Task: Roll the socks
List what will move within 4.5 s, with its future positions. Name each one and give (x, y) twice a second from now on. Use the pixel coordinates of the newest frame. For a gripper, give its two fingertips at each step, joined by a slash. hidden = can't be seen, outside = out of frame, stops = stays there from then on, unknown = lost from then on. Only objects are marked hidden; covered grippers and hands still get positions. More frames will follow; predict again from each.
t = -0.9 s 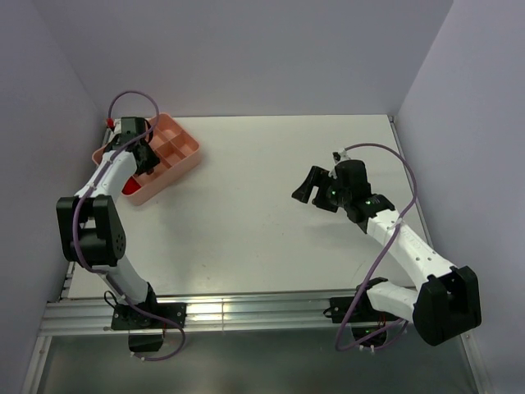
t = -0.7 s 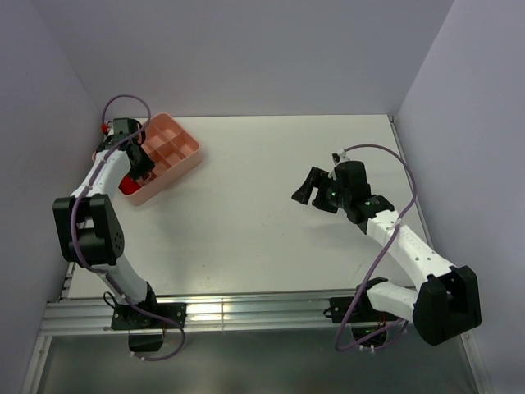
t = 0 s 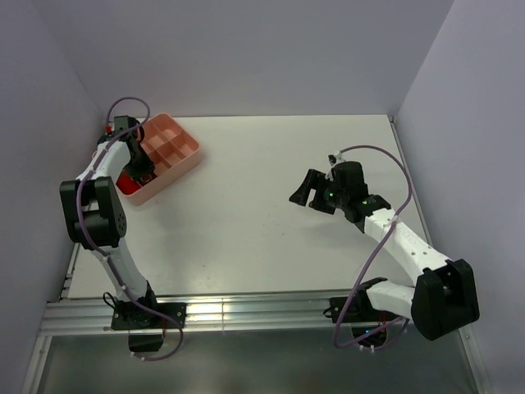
robot's left gripper: (143, 179)/(150, 174) (141, 179)/(149, 174) (137, 179)/(151, 171) (135, 176)/(145, 170) (140, 180)/(148, 176) (138, 180)/(152, 173) (102, 147)/(127, 131) (19, 176)/(54, 151) (19, 207)/(50, 180) (18, 216)/(47, 188)
robot's right gripper: (291, 198)/(309, 204) (289, 201)/(307, 206) (288, 202)/(306, 207) (288, 203)/(305, 208) (287, 203)/(304, 208) (287, 203)/(304, 208) (305, 176)/(326, 181) (402, 159)/(431, 169) (434, 189)/(466, 200) (423, 185)/(454, 195)

